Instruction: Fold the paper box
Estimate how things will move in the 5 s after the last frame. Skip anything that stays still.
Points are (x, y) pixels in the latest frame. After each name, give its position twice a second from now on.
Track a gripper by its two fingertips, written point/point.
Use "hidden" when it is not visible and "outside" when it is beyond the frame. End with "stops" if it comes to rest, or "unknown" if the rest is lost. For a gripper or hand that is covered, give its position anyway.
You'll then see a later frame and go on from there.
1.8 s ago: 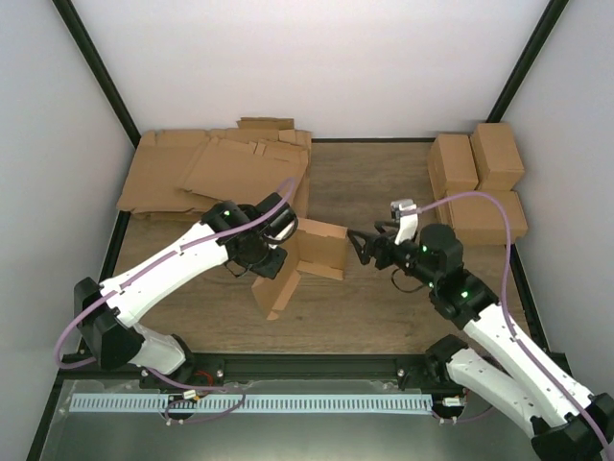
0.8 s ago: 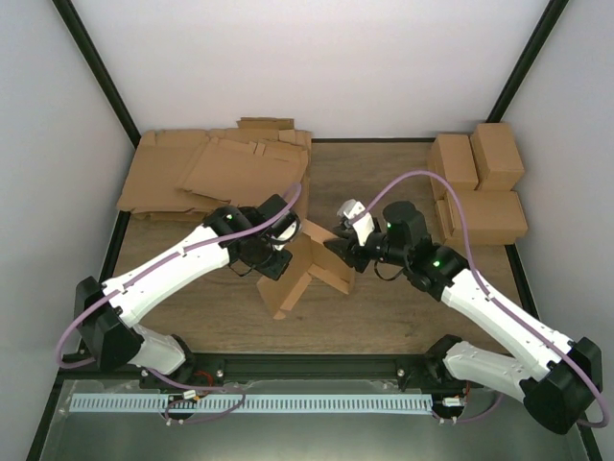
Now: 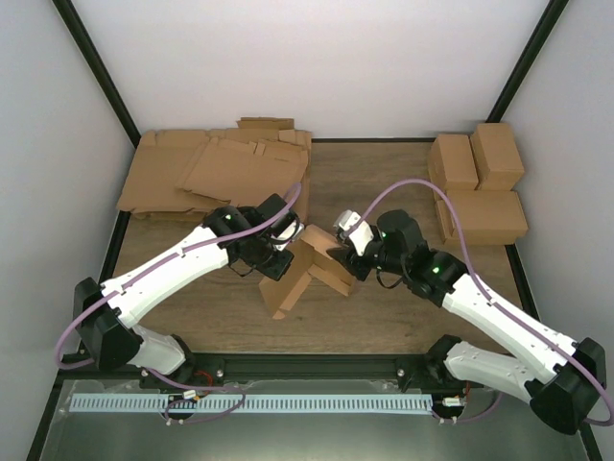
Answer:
brown cardboard box: (305, 267) (304, 267) (304, 266) (305, 265) (306, 264) (307, 256) (307, 262) (305, 263) (304, 261) (304, 257) (303, 253)
robot's left gripper: (280, 266)/(281, 267) (280, 267)/(282, 268) (280, 267)/(282, 268) (282, 265)/(284, 267) (282, 263)/(286, 265) (262, 219)/(298, 233) (239, 240)/(277, 245) (242, 262)/(277, 262) (242, 262)/(277, 262) (243, 266)/(277, 265) (243, 271)/(276, 267)
robot's right gripper: (328, 252)/(337, 239) (325, 258)/(332, 246) (324, 255)/(331, 242) (330, 244)/(334, 236) (331, 233)/(331, 232) (342, 229)/(343, 229) (346, 269)/(346, 269) (343, 272)/(348, 270) (342, 269)/(343, 268) (341, 268)/(349, 265) (335, 264)/(348, 260)

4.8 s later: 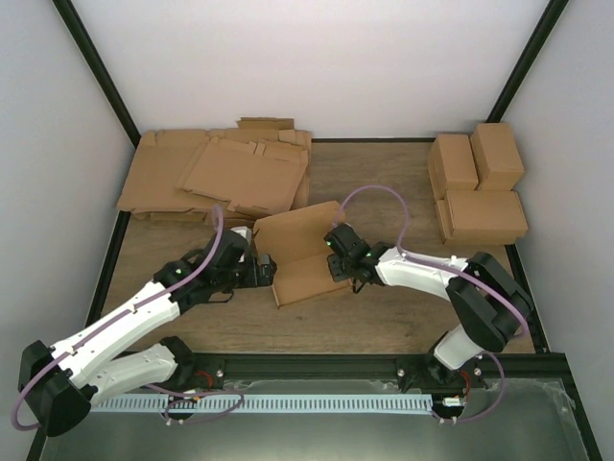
robot's left gripper: (242, 269)/(276, 267) (242, 273)/(275, 268) (240, 269)/(272, 262) (235, 266)/(267, 259) (229, 254)/(263, 248) (239, 238)/(265, 235) (254, 235)/(274, 234) (260, 234)/(272, 233) (261, 234)/(266, 234) (263, 237)/(265, 237) (281, 225)/(283, 225)
robot's right gripper: (334, 264)/(347, 260) (335, 262)/(348, 258) (337, 257)/(343, 256) (339, 254)/(344, 253) (332, 250)/(357, 245) (350, 217)/(372, 213) (341, 211)/(354, 204) (336, 214)/(345, 210) (334, 219)/(341, 216) (342, 228)/(343, 228) (351, 220)/(352, 220)

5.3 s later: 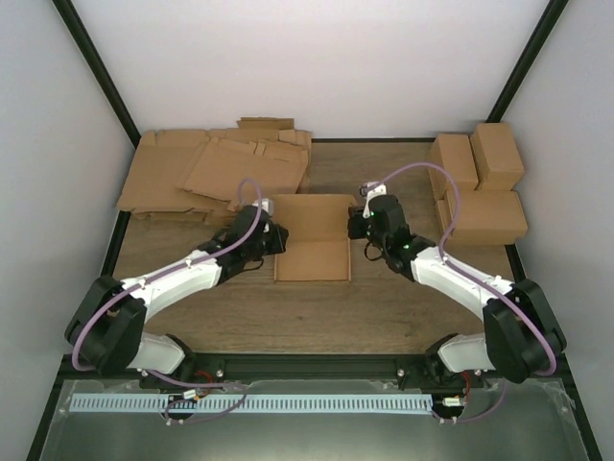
brown cardboard box: (313, 237) (313, 237) (313, 236) (313, 236) (315, 235) (317, 236) (319, 242) (320, 249) (321, 255) (324, 256) (320, 262)
robot's left gripper: (281, 232)/(287, 232) (258, 222)/(280, 220) (264, 217)/(284, 218) (268, 217)/(282, 218) (275, 218)/(280, 218) (279, 219)/(279, 220) (281, 230)/(281, 230) (282, 240)/(283, 240) (284, 248)/(285, 248) (285, 257)/(293, 258) (266, 254)/(299, 261)
robot's right gripper: (350, 210)/(354, 209) (344, 214)/(361, 211) (349, 220)/(361, 219) (350, 217)/(360, 217) (351, 216)/(357, 216) (355, 215)/(355, 215) (357, 228)/(357, 228) (356, 233)/(356, 233) (356, 241)/(356, 241) (358, 249)/(358, 249) (355, 252)/(355, 252)

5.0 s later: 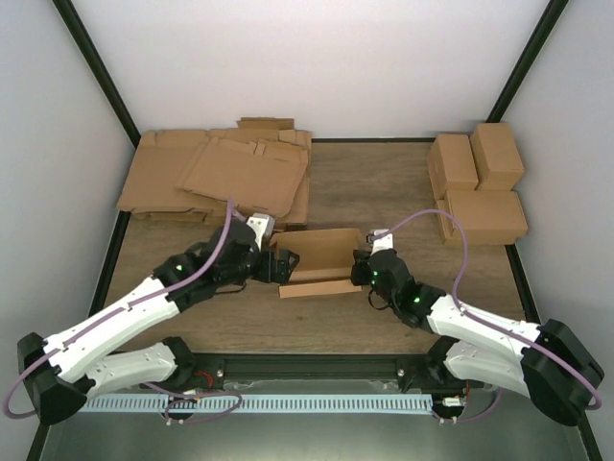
brown cardboard box: (319, 262) (314, 267) (308, 265) (306, 263) (304, 265) (304, 268) (305, 274) (309, 281) stops
robot's left gripper: (266, 251)/(299, 259) (297, 239)/(313, 252) (292, 228)/(314, 247) (299, 224)/(319, 242) (313, 238)/(319, 244) (316, 243)/(317, 244) (312, 248)/(312, 248) stops
robot's right gripper: (355, 252)/(355, 252) (346, 253)/(346, 253) (343, 254)/(343, 254) (342, 254)/(342, 254) (342, 255)/(342, 255) (341, 255)/(342, 255) (339, 260)/(350, 256) (338, 253)/(357, 247) (343, 266)/(369, 263) (344, 286)/(367, 290) (333, 290)/(349, 295)

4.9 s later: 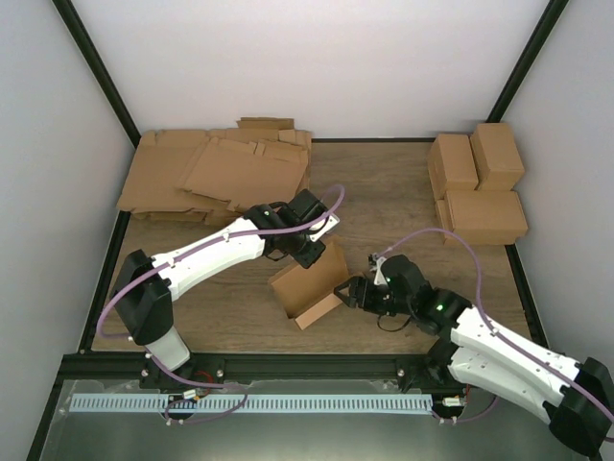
brown cardboard box: (311, 283) (314, 279) (318, 280) (316, 297) stops
robot's left gripper: (314, 250)/(314, 251) (320, 255)/(321, 256) (325, 262)/(327, 263) (332, 274)/(337, 276) (320, 282)/(334, 289) (284, 266)/(315, 266) (265, 298)/(291, 280) (262, 323)/(282, 296) (281, 322)/(294, 299) (287, 327)/(297, 310) (289, 326)/(294, 316)
robot's right gripper: (335, 291)/(352, 296) (328, 286)/(340, 290) (328, 286)/(340, 289) (335, 299)/(345, 301) (339, 301)/(354, 305) (350, 302)/(374, 307) (360, 259)/(393, 269) (349, 232)/(376, 236) (340, 245)/(358, 246) (342, 272)/(355, 273) (343, 279)/(349, 280)

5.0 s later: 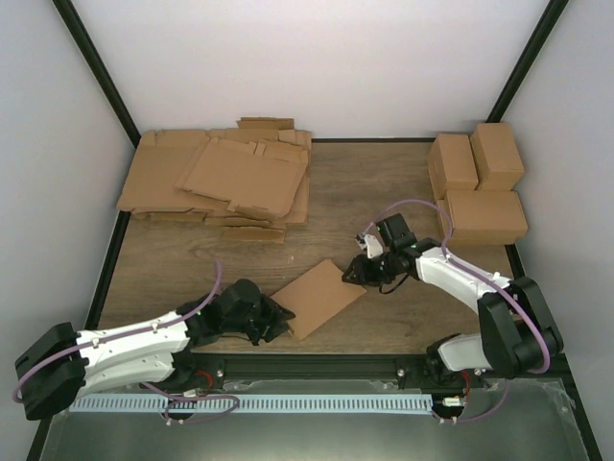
brown cardboard box: (316, 299) (316, 301) (316, 291) (315, 282) (314, 278) stops
robot's left gripper: (289, 326)/(294, 316) (289, 327)/(294, 319) (284, 308)/(293, 299) (265, 292)/(283, 280) (263, 287)/(278, 280) (266, 279)/(281, 275) (273, 279)/(281, 278) (275, 280)/(281, 279) (263, 274)/(280, 272) (274, 277)/(283, 276) (278, 274)/(287, 272)

